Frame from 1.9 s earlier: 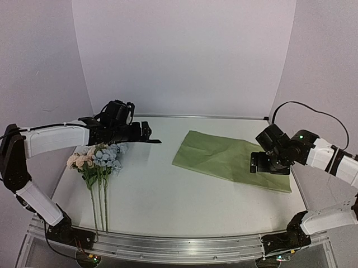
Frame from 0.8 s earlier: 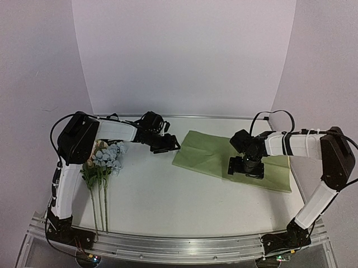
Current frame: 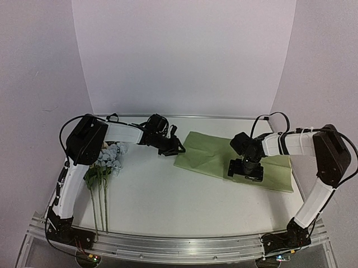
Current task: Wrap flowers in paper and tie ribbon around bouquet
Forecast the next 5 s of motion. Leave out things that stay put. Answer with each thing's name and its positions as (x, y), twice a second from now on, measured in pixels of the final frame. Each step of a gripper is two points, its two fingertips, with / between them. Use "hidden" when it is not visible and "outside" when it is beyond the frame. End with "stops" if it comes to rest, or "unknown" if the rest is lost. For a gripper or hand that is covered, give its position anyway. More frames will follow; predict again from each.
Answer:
green and tan wrapping paper: (235, 161) (238, 162) (222, 160) (206, 158) (199, 160) (198, 164) (197, 167) (196, 169) (196, 171) (197, 170) (199, 169)
left gripper: (185, 152)/(182, 145) (186, 154)/(185, 152) (172, 152)/(171, 150) (158, 150)/(157, 148) (162, 163)/(161, 160) (179, 185)/(178, 183) (187, 197)/(186, 194) (189, 199)/(188, 196) (191, 201)/(189, 198) (186, 186)/(185, 184) (181, 169)/(180, 167)
right gripper: (229, 176)/(254, 180) (228, 178)/(252, 182) (234, 176)/(254, 182) (239, 174)/(256, 182) (234, 166)/(250, 175) (222, 152)/(239, 163) (208, 149)/(223, 158) (194, 156)/(204, 161) (180, 163)/(184, 163) (187, 163)/(190, 162) (198, 161)/(200, 160)

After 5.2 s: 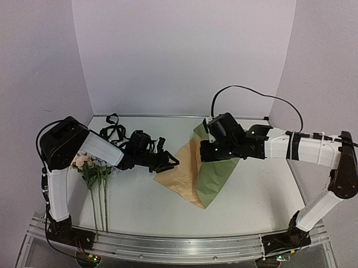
green and tan wrapping paper: (200, 169) (201, 162) (210, 157) (201, 163) (194, 168) (194, 168) (194, 168) (194, 168) (193, 167) (192, 168) (192, 172)
bunch of pink and blue flowers: (99, 169) (99, 169) (99, 169) (99, 169) (99, 169) (99, 169) (99, 169) (99, 169) (99, 169) (99, 164) (128, 145)
left gripper: (180, 164)/(178, 161) (178, 169)/(177, 167) (160, 174)/(159, 172) (149, 166)/(148, 165) (141, 160)/(140, 158) (138, 159)/(142, 156) (87, 182)/(111, 169) (80, 198)/(106, 182) (91, 197)/(109, 188) (101, 185)/(105, 183) (127, 166)/(131, 164)
right gripper: (201, 161)/(203, 159) (222, 162)/(224, 160) (249, 202)/(252, 201) (246, 201)/(260, 199) (243, 198)/(266, 197) (214, 189)/(235, 186) (208, 198)/(229, 195) (206, 202)/(229, 199) (204, 202)/(226, 199) (205, 201)/(228, 199) (211, 193)/(235, 192)

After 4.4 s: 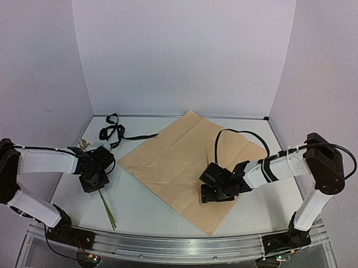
green and tan wrapping paper: (192, 167) (192, 171) (192, 174) (191, 176) (191, 176) (191, 176) (191, 176) (191, 176) (191, 176) (191, 176) (183, 180)
bunch of pink and blue flowers: (93, 167) (122, 148) (152, 129) (180, 119) (194, 128) (202, 135) (203, 139) (204, 140) (204, 140) (204, 140) (198, 143)
left gripper: (96, 189)/(100, 187) (122, 170)/(126, 168) (147, 151)/(151, 149) (175, 142)/(178, 140) (190, 150)/(193, 149) (197, 155)/(201, 154) (189, 152)/(196, 148) (133, 176)/(148, 166) (120, 193)/(132, 180) (127, 190)/(133, 184) (117, 187)/(120, 183)
right gripper: (204, 203)/(226, 200) (210, 195)/(234, 194) (217, 186)/(241, 187) (230, 180)/(255, 183) (238, 183)/(261, 188) (241, 186)/(263, 191) (242, 186)/(264, 192) (245, 186)/(267, 192) stops

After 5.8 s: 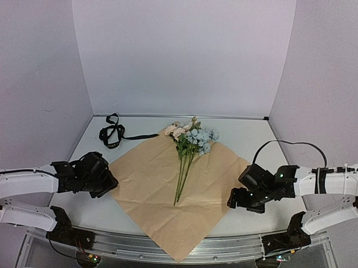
green and tan wrapping paper: (177, 185) (177, 185) (177, 185) (176, 183) (176, 179) (178, 179) (178, 179) (178, 178) (177, 176) stops
left gripper: (114, 188)/(118, 183) (124, 195)/(128, 190) (130, 193)/(134, 187) (149, 211)/(147, 201) (167, 241)/(160, 219) (177, 249)/(178, 225) (182, 254)/(190, 235) (182, 251)/(191, 238) (186, 224)/(187, 221) (196, 183)/(195, 181) (196, 169)/(195, 166)
right gripper: (229, 207)/(251, 210) (209, 218)/(225, 227) (197, 223)/(206, 232) (199, 220)/(202, 222) (199, 213)/(201, 215) (202, 212)/(204, 214) (204, 211)/(205, 213) (205, 206)/(211, 211) (212, 192)/(228, 204) (217, 183)/(227, 194) (209, 183)/(219, 190)

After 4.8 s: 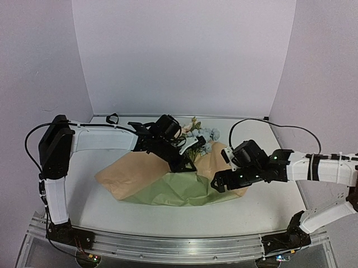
left gripper: (197, 171)/(196, 169) (194, 165)/(193, 163) (189, 173)/(188, 171) (183, 181)/(183, 179) (178, 190)/(178, 187) (173, 191)/(174, 188) (168, 191)/(170, 189) stops
right gripper: (211, 185)/(222, 192) (205, 181)/(215, 186) (207, 185)/(220, 188) (209, 189)/(226, 191) (210, 193)/(231, 193) (212, 199)/(233, 198) (215, 205)/(234, 202) (219, 202)/(235, 203) (224, 195)/(236, 202) (229, 194)/(236, 201) (234, 198)/(237, 202)

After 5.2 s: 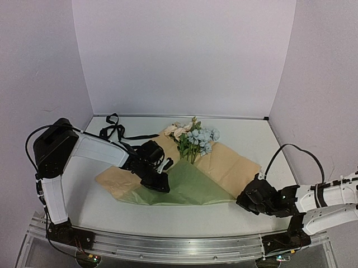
green and tan wrapping paper: (177, 174) (178, 175) (178, 174) (173, 174) (169, 173) (174, 174) (179, 175) stops
left gripper: (168, 192)/(170, 190) (179, 190)/(180, 188) (192, 192)/(194, 190) (201, 194)/(202, 191) stops
right gripper: (236, 200)/(238, 203) (236, 198)/(238, 200) (235, 194)/(237, 197) (226, 190)/(227, 192) (213, 185)/(216, 189) (217, 181)/(222, 188) (224, 195)/(229, 203) (218, 198)/(225, 206) (212, 199)/(221, 207) (230, 198)/(237, 207) (244, 197)/(249, 207)

